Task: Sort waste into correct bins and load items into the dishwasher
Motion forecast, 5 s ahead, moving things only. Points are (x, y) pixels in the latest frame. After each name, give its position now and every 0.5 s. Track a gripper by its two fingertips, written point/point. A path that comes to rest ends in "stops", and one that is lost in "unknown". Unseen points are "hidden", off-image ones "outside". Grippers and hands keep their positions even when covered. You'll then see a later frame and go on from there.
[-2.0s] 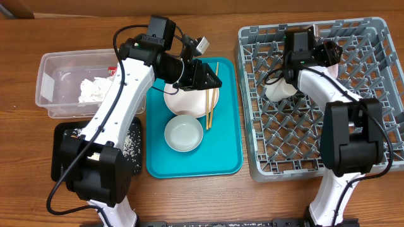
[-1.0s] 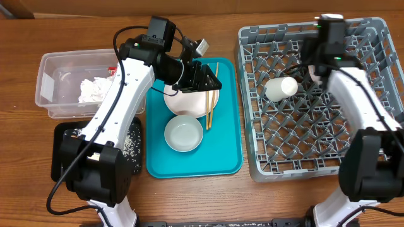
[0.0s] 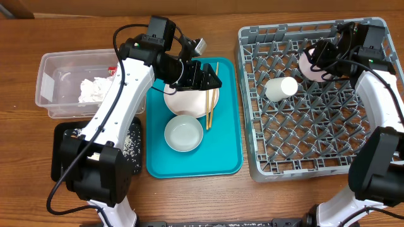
pale grey bowl: (184, 133) (184, 133) (184, 133) (184, 133) (184, 133) (184, 133) (184, 133) (186, 131) (191, 123) (197, 102) (198, 102)
robot's left gripper: (204, 86)/(220, 84) (191, 88)/(207, 87) (174, 98)/(190, 97) (169, 123)/(174, 122) (159, 128)/(169, 127) (160, 130)/(166, 130) (163, 133)/(169, 133) (168, 135)/(169, 135) (173, 117)/(173, 117) (177, 102)/(177, 102) (178, 104)/(178, 104)
robot's right gripper: (306, 50)/(315, 56) (316, 36)/(327, 41) (276, 54)/(289, 56) (247, 65)/(261, 66) (247, 65)/(263, 66) (249, 68)/(267, 69) (249, 68)/(267, 69) (244, 70)/(273, 72) (253, 73)/(258, 74) (224, 93)/(231, 92) (216, 102)/(219, 102)

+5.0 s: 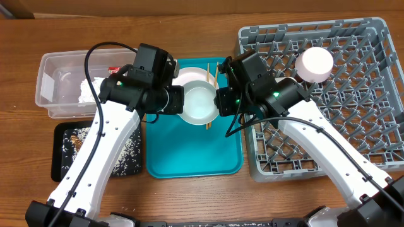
pale grey bowl: (198, 102) (200, 102) (216, 91) hidden hidden hidden (371, 104) (366, 99) (371, 95) (376, 91) (381, 87)
robot's left gripper: (178, 104)/(178, 104) (179, 105)/(183, 105) (185, 97)/(206, 100) (202, 80)/(225, 92) (190, 79)/(217, 90) (179, 76)/(209, 86) stops
robot's right gripper: (216, 102)/(219, 102) (219, 98)/(219, 98) (236, 88)/(236, 88) (315, 76)/(316, 76) (399, 86)/(399, 86) outside (396, 97)/(396, 97) (389, 90)/(390, 90) (388, 90)/(388, 90) (366, 90)/(383, 83) (344, 88)/(361, 78)

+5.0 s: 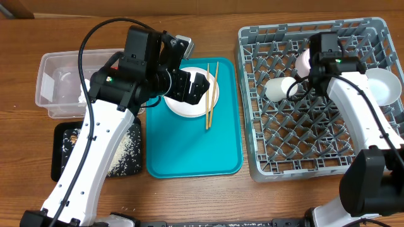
robot's right gripper: (344, 88)/(361, 78) (340, 78)/(359, 76) (356, 87)/(368, 88) (356, 86)/(361, 87) (356, 85)/(361, 86) (358, 86)/(359, 86) (357, 87)/(359, 87) (358, 88)/(358, 88) (355, 87)/(361, 88) (358, 84)/(364, 85) (361, 82)/(368, 83)

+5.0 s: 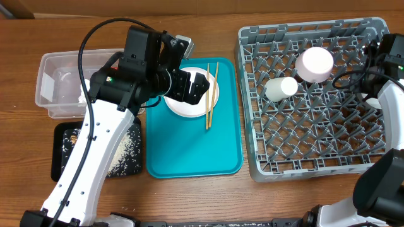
pale grey bowl: (379, 91) (377, 90) (381, 90) (381, 91) (344, 50) (309, 25) (286, 31) (263, 36) (262, 42) (267, 44) (273, 46)
robot's right gripper: (361, 82)/(368, 83) (361, 80)/(370, 81) (359, 85)/(361, 85) (359, 88)/(359, 88) (336, 43)/(337, 43) (309, 25)/(309, 25) (275, 27)/(275, 27) (270, 32)/(270, 32) (268, 37)/(268, 38) (268, 41)/(268, 41) (275, 43)/(275, 43)

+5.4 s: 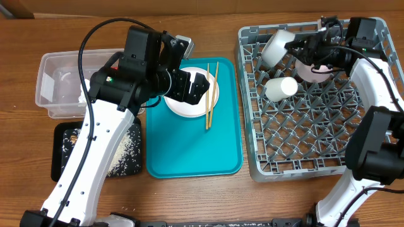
pale grey bowl: (277, 48) (281, 61) stops
robot's right gripper: (286, 47)/(287, 48) (319, 48)/(322, 58) (306, 51)/(319, 60) (276, 60)/(307, 68) (278, 59)/(309, 68) (278, 59)/(309, 68) (278, 59)/(309, 68) (278, 59)/(309, 68) (278, 59)/(309, 68) (278, 59)/(309, 68) (270, 51)/(300, 59)

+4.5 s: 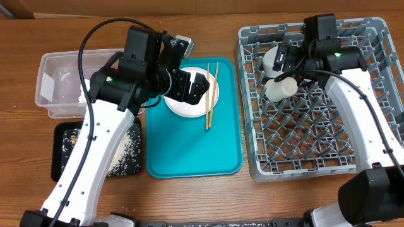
wooden chopstick: (214, 95) (214, 95) (214, 95) (214, 95) (214, 95) (212, 95) (209, 96) (214, 97) (230, 98) (247, 100) (255, 102)
wooden chopstick: (208, 96) (208, 96) (208, 96) (208, 96) (208, 96) (210, 96) (214, 95) stops
robot's left gripper: (178, 76)/(208, 86) (178, 76)/(208, 86) (165, 66)/(196, 72) (124, 73)/(153, 66) (125, 78)/(154, 69) stops
robot's right gripper: (278, 59)/(309, 68) (270, 51)/(300, 59) (236, 60)/(252, 65) (195, 81)/(203, 80) (197, 89)/(205, 88) (202, 90)/(209, 90) (204, 95)/(208, 94) (204, 94)/(205, 94) (249, 76)/(250, 76) (257, 84)/(259, 84) (247, 80)/(253, 79)

